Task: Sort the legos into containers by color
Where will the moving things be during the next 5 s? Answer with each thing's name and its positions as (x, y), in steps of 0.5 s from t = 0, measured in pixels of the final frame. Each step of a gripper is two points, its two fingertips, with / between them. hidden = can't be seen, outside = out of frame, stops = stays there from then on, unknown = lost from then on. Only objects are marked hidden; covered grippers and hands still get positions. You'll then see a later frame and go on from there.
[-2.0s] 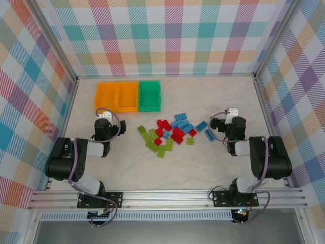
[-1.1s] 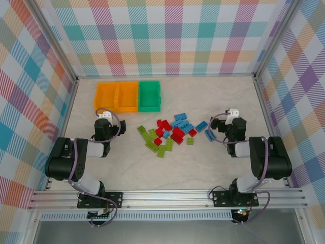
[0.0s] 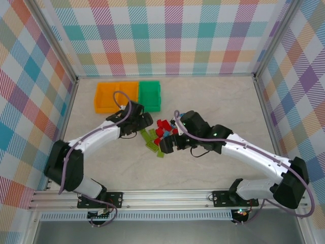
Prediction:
small lime green brick: (141, 129) hidden hidden hidden hidden (110, 105) stops
robot's left gripper: (133, 127)/(148, 120) (135, 134)/(148, 126) (137, 132)/(142, 130) (113, 99)/(116, 96) (104, 101)/(109, 96) (106, 97)/(114, 89) (117, 130)/(129, 126) (107, 146)/(120, 142) (104, 149)/(121, 143) stops
robot's right gripper: (161, 145)/(176, 140) (166, 148)/(183, 143) (168, 148)/(185, 142) (179, 150)/(195, 146) (184, 154)/(201, 152) (179, 149)/(197, 145) (154, 122)/(167, 118) (155, 122)/(161, 118) (156, 126)/(160, 124) (152, 109)/(156, 107) (144, 95)/(147, 94)

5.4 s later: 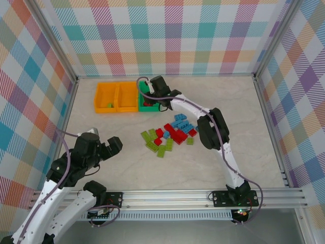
long blue brick: (176, 123) (176, 123) (176, 123) hidden hidden hidden (176, 119) (167, 103) hidden hidden (134, 101)
long blue brick: (183, 125) hidden (183, 125) (183, 125) (184, 123) (186, 120) (187, 117) stops
robot's left gripper: (102, 151)/(119, 142) (122, 140)/(139, 136) (160, 120)/(171, 124) (171, 122)/(177, 127) (172, 121)/(176, 126) (172, 122)/(175, 124) (169, 125)/(173, 128) (169, 116)/(172, 118) (122, 91)/(125, 90) (123, 98)/(130, 97) (139, 124)/(146, 122)
robot's right gripper: (146, 97)/(152, 94) (163, 111)/(178, 105) (187, 141)/(203, 137) (196, 151)/(212, 150) (194, 150)/(210, 150) (193, 149)/(209, 149) (191, 147)/(207, 148) (191, 146)/(207, 146) (187, 143)/(203, 143) (189, 144)/(204, 145) (184, 142)/(199, 143)

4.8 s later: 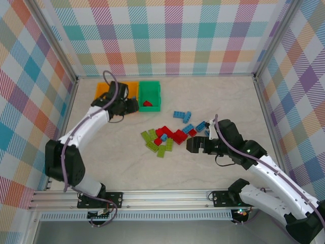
long lime green brick: (146, 137) (146, 137) hidden hidden hidden hidden hidden hidden (109, 103) stops
robot's left gripper: (128, 109)/(136, 107) (137, 141)/(146, 137) (139, 141)/(148, 137) (136, 142)/(138, 141) (105, 100)/(107, 99) (105, 98)/(110, 93) (109, 100)/(115, 95) (133, 122)/(149, 129) (138, 138)/(149, 152) stops
robot's right gripper: (187, 144)/(202, 145) (180, 141)/(195, 141) (178, 139)/(192, 139) (173, 139)/(187, 139) (167, 137)/(179, 135) (176, 138)/(189, 135) (181, 132)/(198, 133) (189, 134)/(200, 134) (188, 132)/(196, 131) (188, 132)/(197, 131) (190, 134)/(195, 133)

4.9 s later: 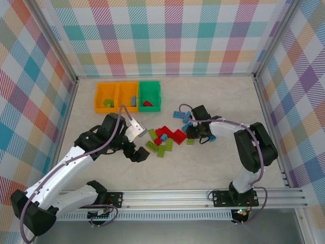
robot's left gripper: (138, 138)/(149, 152) (128, 129)/(142, 142) (114, 123)/(133, 130) (113, 122)/(132, 129) (121, 124)/(140, 125) (166, 118)/(182, 118) (181, 119)/(188, 121) (185, 121)/(188, 122) (185, 120)/(187, 121) (145, 91)/(148, 90) (127, 97)/(133, 95)
robot's right gripper: (190, 134)/(196, 134) (176, 122)/(181, 121) (150, 104)/(154, 103) (145, 97)/(152, 94) (157, 111)/(170, 105) (190, 142)/(207, 137) (201, 147)/(219, 146) (203, 151)/(220, 151) (201, 149)/(218, 150) (195, 145)/(211, 146) (189, 143)/(205, 143)

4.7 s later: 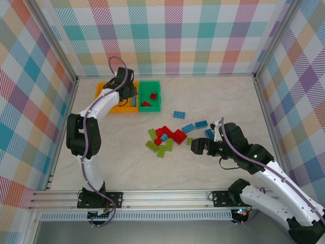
small lime green brick: (190, 141) (190, 141) hidden hidden hidden hidden hidden hidden (114, 98) (111, 132) (107, 148)
robot's left gripper: (128, 92)/(131, 91) (128, 96)/(134, 94) (145, 108)/(154, 113) (131, 132)/(141, 148) (120, 128)/(139, 138) (94, 120)/(116, 120) (83, 124)/(104, 122) (86, 123)/(106, 121) (86, 123)/(107, 122) (86, 123)/(107, 122) (94, 129)/(112, 123)
robot's right gripper: (192, 144)/(208, 144) (186, 142)/(202, 142) (184, 141)/(201, 140) (183, 143)/(196, 141) (185, 140)/(191, 140) (157, 115)/(161, 114) (126, 103)/(129, 102) (113, 96)/(116, 94) (112, 97)/(119, 93) (109, 98)/(120, 91) (126, 91)/(139, 79)

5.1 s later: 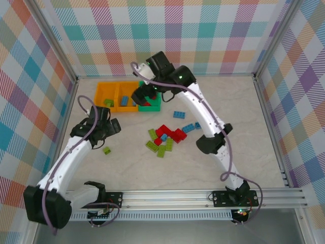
small lime green brick: (107, 150) (107, 151) hidden hidden hidden hidden (107, 93) stops
robot's left gripper: (97, 132)/(114, 126) (102, 155)/(116, 145) (108, 150)/(111, 147) (104, 106)/(108, 102) (101, 96)/(109, 89) (138, 123)/(148, 118) (149, 135)/(161, 132) (154, 132)/(162, 131) (154, 130)/(159, 130) (146, 89)/(151, 87) (145, 90)/(155, 87)
robot's right gripper: (136, 97)/(149, 83) (184, 111)/(201, 98) (182, 127)/(199, 118) (173, 129)/(186, 124) (178, 130)/(192, 125) (175, 134)/(189, 131) (178, 135)/(193, 132) (180, 137)/(195, 135) (180, 137)/(195, 135) (180, 136)/(195, 134) (182, 136)/(198, 135)

